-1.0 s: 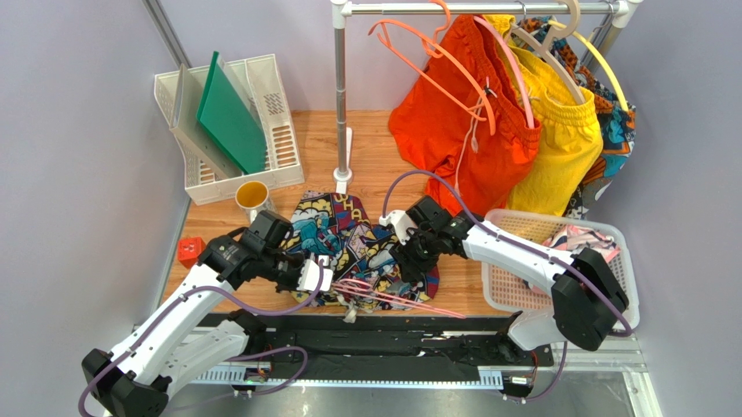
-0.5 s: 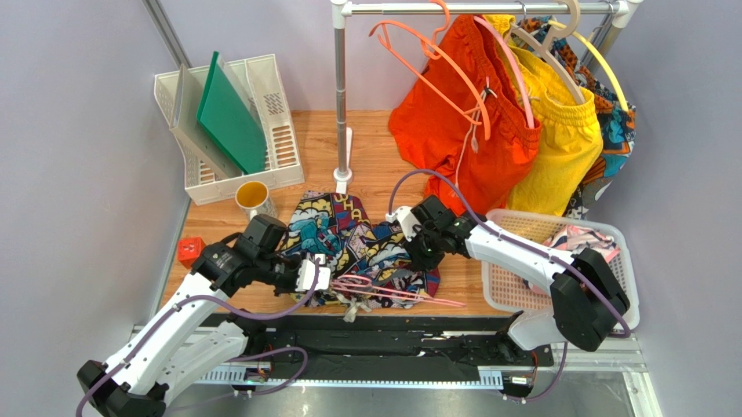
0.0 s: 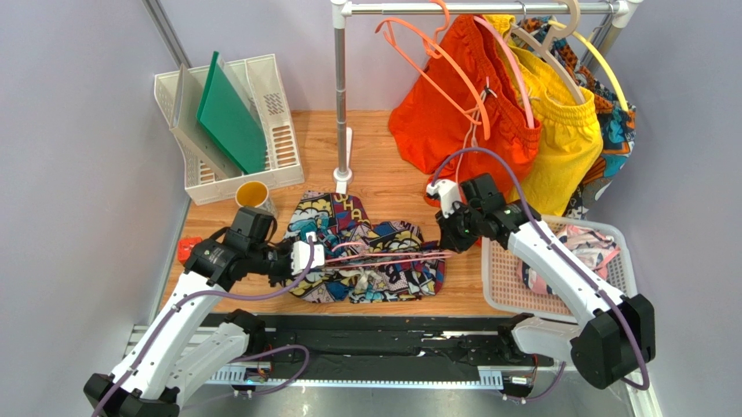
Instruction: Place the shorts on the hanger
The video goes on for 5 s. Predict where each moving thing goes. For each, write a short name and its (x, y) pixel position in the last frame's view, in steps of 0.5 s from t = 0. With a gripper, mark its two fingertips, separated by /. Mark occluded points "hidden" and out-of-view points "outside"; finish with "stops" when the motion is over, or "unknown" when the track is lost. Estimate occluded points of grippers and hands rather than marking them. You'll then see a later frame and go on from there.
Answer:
comic-print shorts: (359, 254) (357, 255) (356, 254) (361, 254) (372, 254) (387, 257) (413, 260) (440, 249) (455, 222) (456, 189) (457, 155)
pink wire hanger: (371, 256) (365, 242) (369, 237) (375, 236) (378, 231) (391, 229) (431, 227) (472, 202) (484, 152) (478, 92) (473, 63)
robot's left gripper: (306, 271)/(306, 271) (302, 264)/(302, 264) (310, 256)/(310, 256) (313, 258)/(313, 258) (320, 246)/(320, 246) (325, 242)/(325, 242) (334, 195)/(343, 229) (336, 188)/(346, 223) (336, 193)/(344, 229) stops
robot's right gripper: (445, 245)/(446, 245) (454, 239)/(454, 239) (452, 238)/(452, 238) (441, 248)/(454, 229) (411, 238)/(413, 214) (411, 228)/(411, 228) (456, 231)/(456, 231) (492, 223)/(492, 223) (493, 167)/(493, 167) (492, 109)/(492, 109) (494, 70)/(494, 70)

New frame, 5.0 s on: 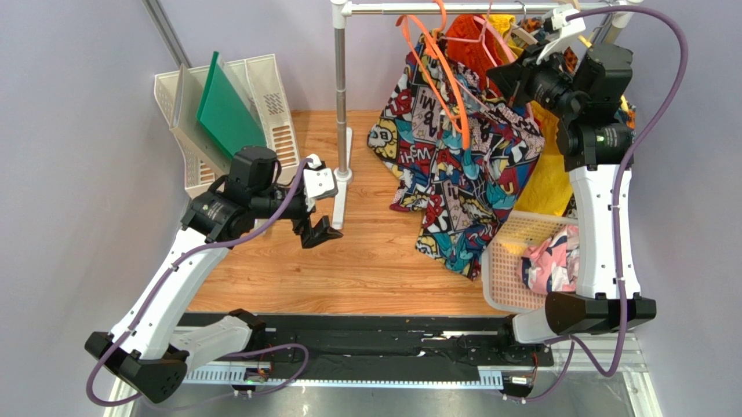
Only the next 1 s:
robot's left gripper: (336, 197)/(343, 233) (333, 197)/(341, 233) (318, 186)/(335, 211)
robot's right gripper: (494, 70)/(494, 70) (493, 58)/(493, 58) (478, 76)/(495, 72)

